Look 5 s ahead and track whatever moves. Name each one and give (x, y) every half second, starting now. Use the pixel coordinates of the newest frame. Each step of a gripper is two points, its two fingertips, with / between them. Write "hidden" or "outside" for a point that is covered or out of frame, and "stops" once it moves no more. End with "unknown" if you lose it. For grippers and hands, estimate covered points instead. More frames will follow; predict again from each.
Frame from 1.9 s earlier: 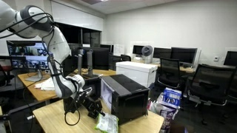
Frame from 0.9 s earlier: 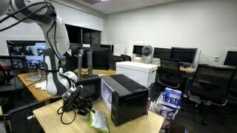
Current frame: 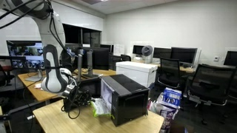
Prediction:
green and white snack bag: (101, 108) (100, 104) (97, 98) (101, 96) (106, 95) (109, 96) (111, 97) (112, 99) (114, 100) (115, 100) (116, 100)
gripper: (95, 101)/(94, 102) (94, 98)/(93, 99) (90, 93)/(90, 94) (95, 91)/(95, 92) (101, 90)/(101, 91) (104, 90)/(104, 91) (108, 91)/(108, 91) (110, 94)/(110, 94) (110, 94)/(110, 95) (109, 92)/(109, 92) (111, 91)/(111, 91)

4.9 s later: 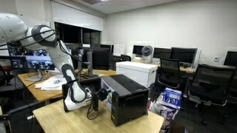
gripper: (110, 91)/(110, 92) (114, 90)/(114, 91) (115, 92)/(115, 96) (112, 96)/(110, 103) (110, 98)/(106, 106) (110, 99)/(106, 106) (110, 99)/(108, 104) (110, 101)/(109, 101) (110, 101)/(110, 101) stops

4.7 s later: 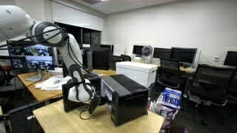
gripper: (111, 101)/(111, 101) (112, 102)/(112, 102) (112, 99)/(112, 99) (114, 98)/(114, 98) (116, 98)/(116, 99) (114, 98)/(111, 100) (111, 101)/(105, 104) (109, 102)/(102, 103) (106, 98)/(100, 97) (103, 86)/(101, 85) (101, 84)/(99, 82)

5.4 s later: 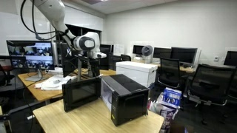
black microwave door: (82, 94) (82, 94) (82, 94) (82, 94) (82, 94) (82, 94) (82, 94) (84, 95) (90, 98) (96, 98) (103, 97)
gripper: (97, 81)/(95, 78) (89, 80)/(84, 77) (88, 84)/(83, 82) (80, 82)/(72, 81) (73, 78)/(66, 77) (71, 81)/(68, 81) (68, 81)/(68, 81) (69, 84)/(68, 84) (83, 88)/(83, 88) (102, 89)/(102, 89) (105, 91)/(105, 91)

